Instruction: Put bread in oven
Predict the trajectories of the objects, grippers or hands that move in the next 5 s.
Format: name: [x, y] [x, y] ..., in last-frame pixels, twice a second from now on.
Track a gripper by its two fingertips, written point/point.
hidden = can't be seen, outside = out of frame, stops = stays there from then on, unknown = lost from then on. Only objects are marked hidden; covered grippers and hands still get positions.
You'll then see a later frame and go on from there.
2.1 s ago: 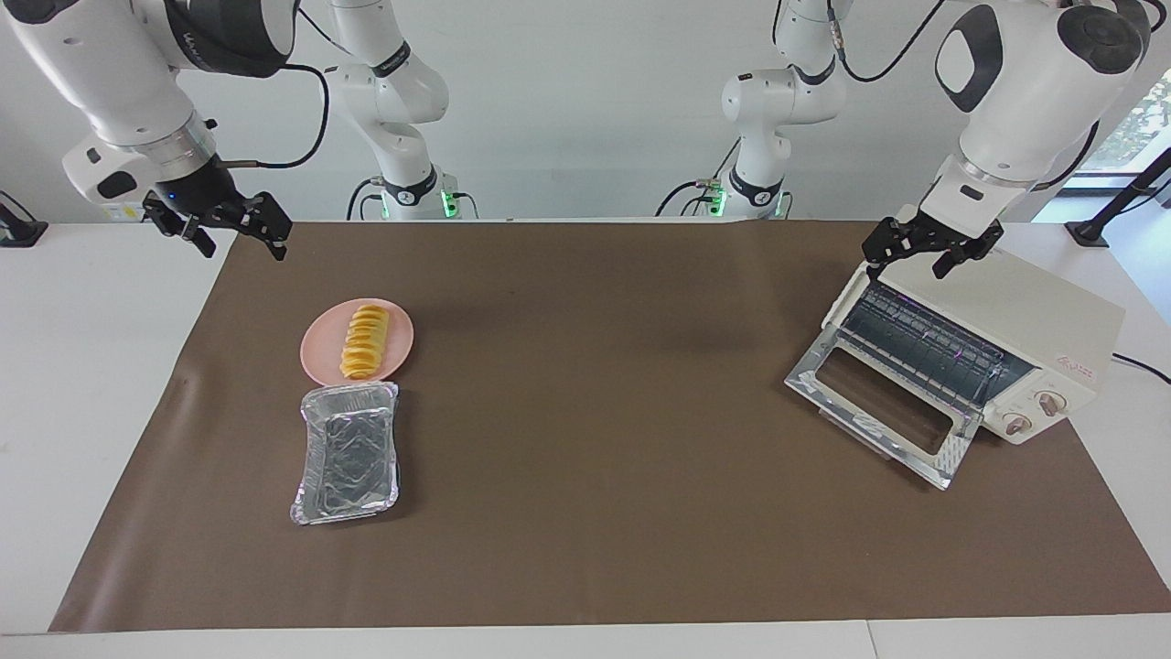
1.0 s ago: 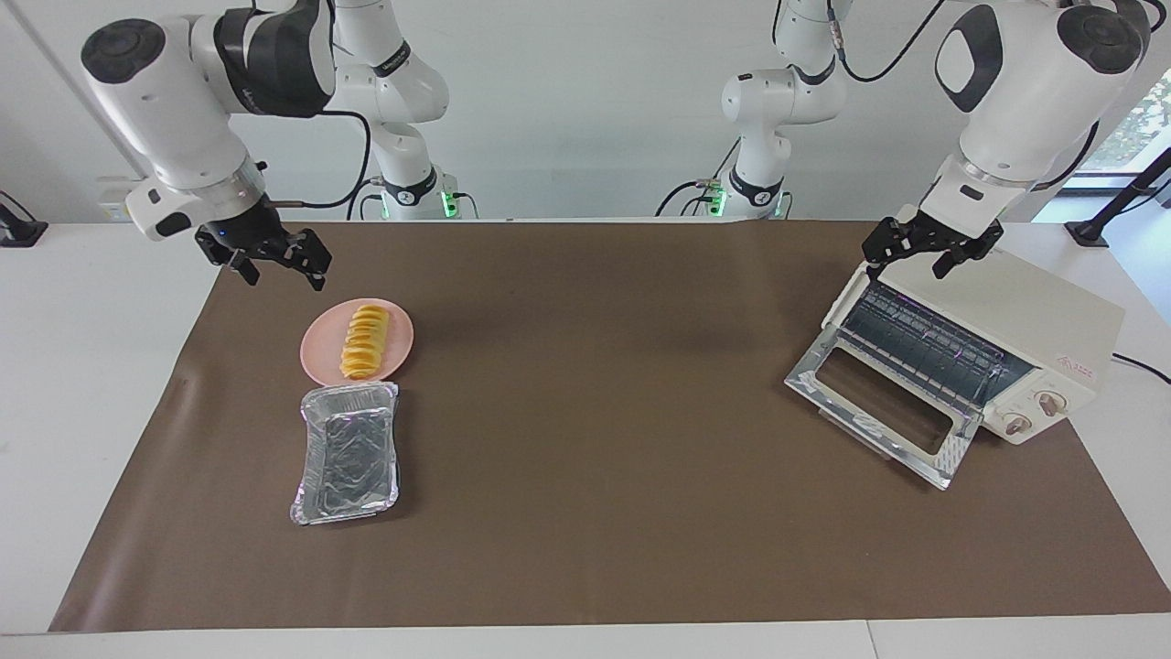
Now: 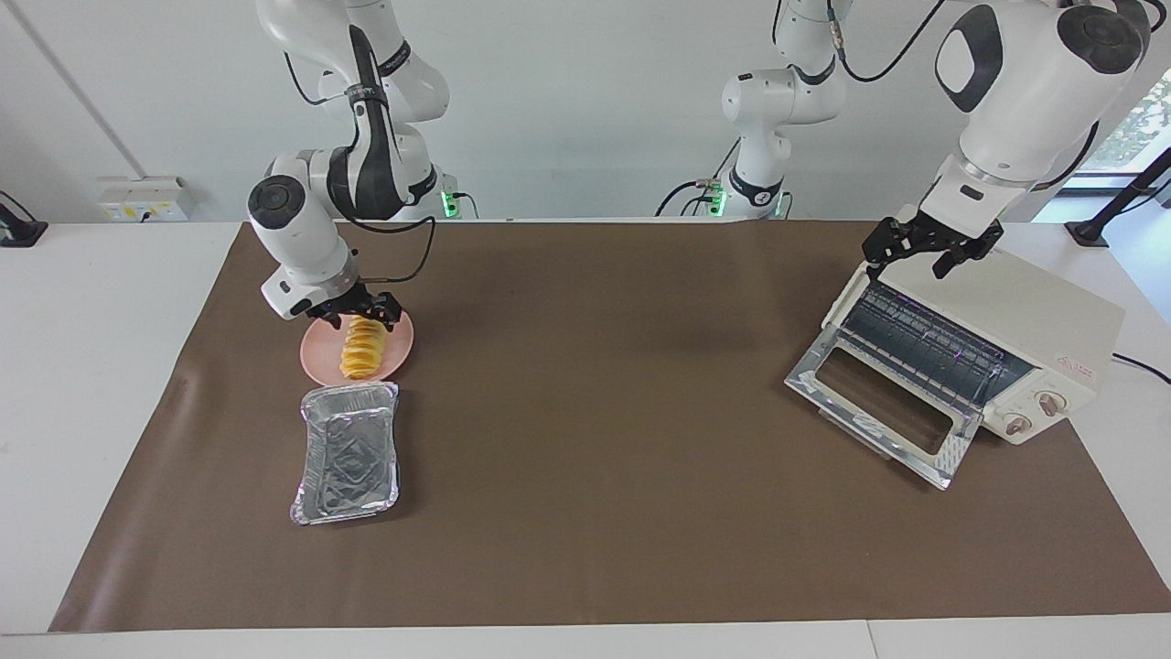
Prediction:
yellow ridged bread loaf: [364, 342] [364, 342] [366, 342] [339, 335] [316, 368] [319, 423] [346, 439] [366, 445] stops
robot's right gripper: [340, 327]/[389, 329] [347, 334]/[390, 336] [363, 337]/[371, 337] [340, 319]/[345, 319] [310, 375]/[315, 376] [314, 422]/[319, 423] [339, 428]/[345, 428] [302, 427]/[351, 427] [251, 445]/[308, 442] [272, 454]/[325, 450] [302, 454]/[313, 453]

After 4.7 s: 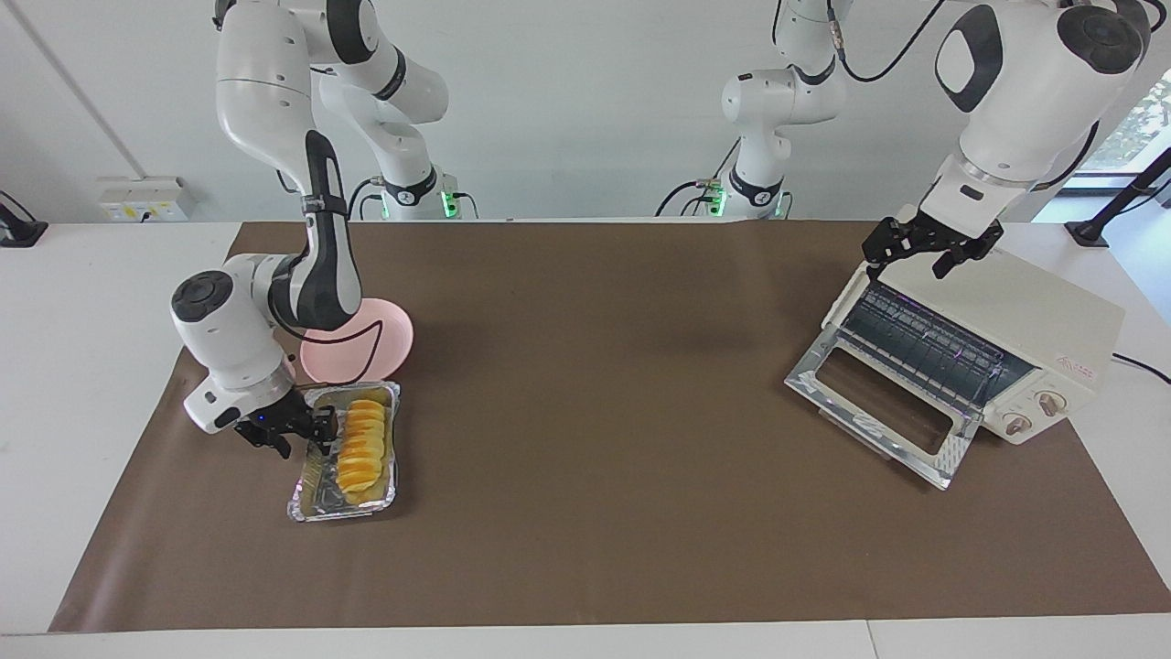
yellow ridged bread loaf: [362, 447] [357, 447] [416, 448] [501, 431] [576, 414] [616, 409] [627, 415] stops
aluminium foil tray: [346, 450] [340, 452] [407, 452] [493, 435] [571, 417] [614, 412] [627, 417] stops
robot's left gripper: [878, 275]/[940, 272] [878, 275]/[940, 272] [878, 275]/[940, 272] [878, 275]/[940, 272] [878, 275]/[940, 272] [878, 275]/[940, 272] [878, 275]/[940, 272] [849, 277]/[908, 276] [695, 351]/[750, 341] [569, 417]/[621, 403] [553, 423]/[604, 409]
robot's right gripper: [285, 454]/[325, 451] [305, 453]/[306, 453] [360, 455]/[361, 455] [484, 429]/[485, 429] [558, 410]/[559, 410] [579, 418]/[580, 418] [582, 412]/[601, 410] [513, 414]/[568, 409] [359, 350]/[422, 341] [222, 256]/[288, 254] [226, 269]/[291, 266]

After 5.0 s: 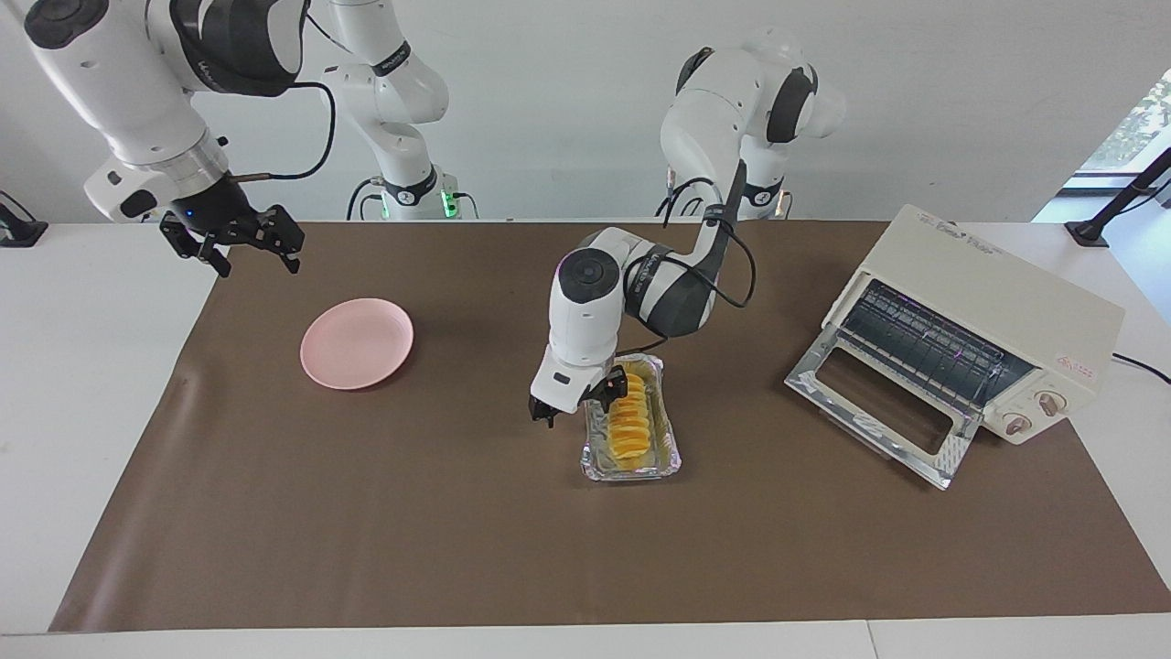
yellow ridged bread loaf: [628, 416] [628, 416] [628, 416] [627, 416] [636, 414] [693, 405] [793, 389] [866, 373] [870, 368] [878, 362] [890, 361]
aluminium foil tray: [628, 417] [628, 417] [628, 417] [628, 417] [639, 415] [697, 407] [799, 392] [874, 374] [880, 369] [889, 364] [901, 363]
robot's left gripper: [552, 424]/[603, 410] [557, 421]/[606, 406] [555, 414]/[599, 402] [564, 412]/[590, 405] [584, 409]/[585, 408] [640, 405]/[640, 405] [741, 389]/[742, 389] [822, 390]/[822, 389] [831, 388]/[831, 387] [841, 382]/[841, 382] [849, 379]/[850, 378]
robot's right gripper: [227, 271]/[292, 268] [261, 275]/[325, 273] [261, 272]/[326, 271] [256, 271]/[322, 271] stops

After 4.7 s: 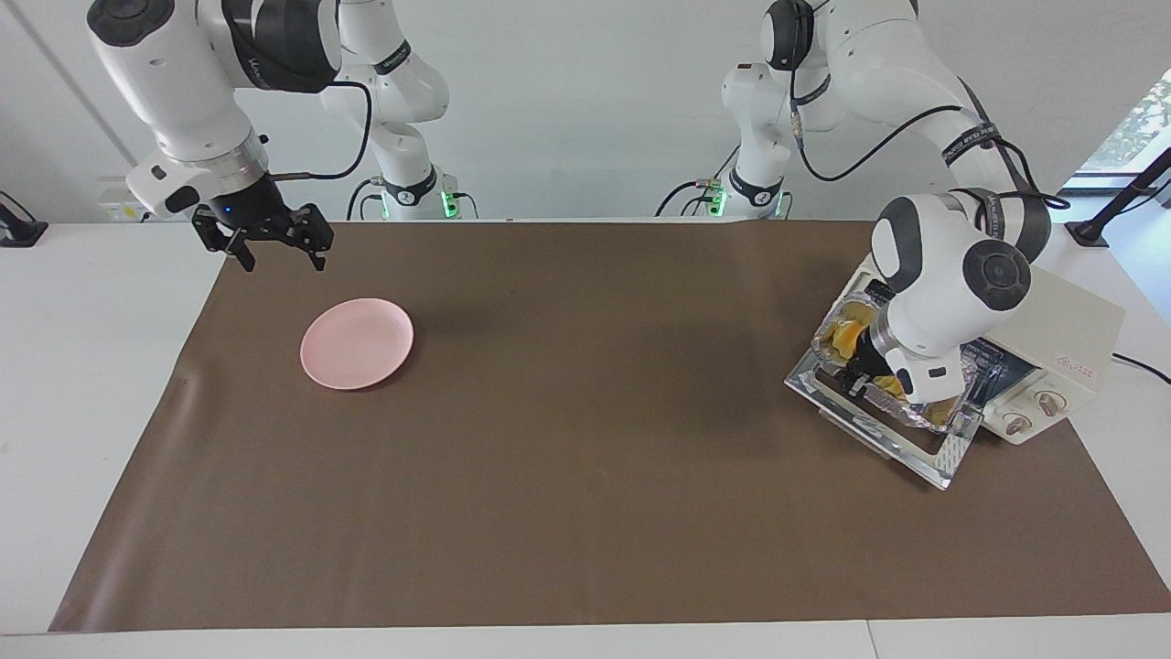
yellow ridged bread loaf: [882, 361] [895, 361] [907, 361] [920, 356] [922, 351] stops
aluminium foil tray: [893, 362] [906, 363] [918, 364] [931, 360] [932, 356] stops
robot's left gripper: [845, 380]/[845, 380] [854, 379]/[854, 378] [874, 381]/[874, 380] [888, 378]/[888, 377] [888, 372]/[889, 371] [891, 368]/[892, 367] [891, 361]/[891, 360] [890, 362]/[891, 361] [890, 361]/[891, 360] [885, 370]/[897, 349] [884, 381]/[907, 339]

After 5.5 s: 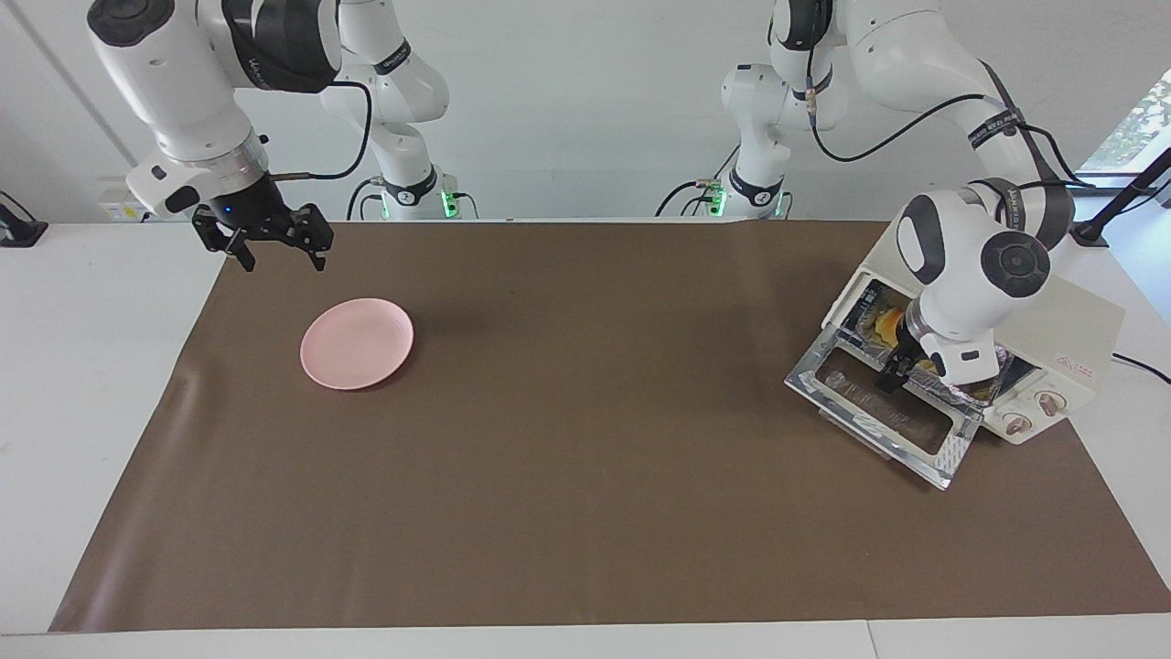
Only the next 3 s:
robot's left gripper: [881, 383]/[906, 341] [867, 372]/[898, 332] [875, 307]/[919, 276] [878, 245]/[928, 227] [869, 242]/[926, 232] [858, 242]/[916, 240] [864, 248]/[923, 247]

